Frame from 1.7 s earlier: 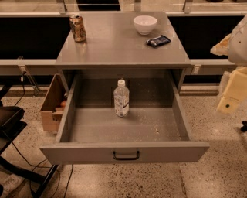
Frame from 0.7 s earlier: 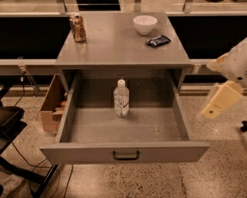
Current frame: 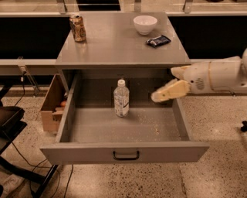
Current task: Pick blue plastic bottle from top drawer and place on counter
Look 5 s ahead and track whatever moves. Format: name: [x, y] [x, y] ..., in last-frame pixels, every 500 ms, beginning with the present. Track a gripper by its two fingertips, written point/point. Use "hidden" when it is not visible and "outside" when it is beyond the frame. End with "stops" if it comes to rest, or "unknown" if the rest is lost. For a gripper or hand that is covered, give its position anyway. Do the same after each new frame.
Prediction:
clear plastic bottle with white cap: [122, 99] [122, 99] [122, 99] [122, 99] [122, 99] [122, 99] [121, 99] [120, 98] [121, 97] [127, 74] [129, 50]
robot gripper: [153, 98]/[159, 90] [143, 87]/[149, 81] [134, 90]/[140, 84] [125, 98]/[130, 93] [119, 103]/[125, 98] [115, 105]/[121, 100] [113, 102]/[120, 95] [113, 98]/[119, 90] [113, 97]/[120, 89] [120, 75]/[126, 66] [122, 50]/[128, 41]

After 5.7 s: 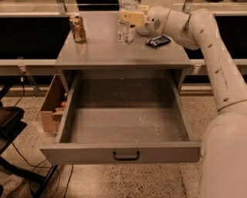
clear plastic bottle with white cap: [128, 18] [124, 10] [120, 15] [117, 20] [114, 26] [112, 26] stops
robot gripper: [121, 15]/[128, 7] [116, 7]/[123, 2] [112, 14]/[118, 7] [109, 18]/[116, 12] [107, 23]/[114, 17] [105, 23]/[113, 18] [105, 24]/[112, 18] [104, 24]/[111, 19] [105, 26]/[112, 21] [112, 24]/[118, 19] [128, 14]/[134, 9]

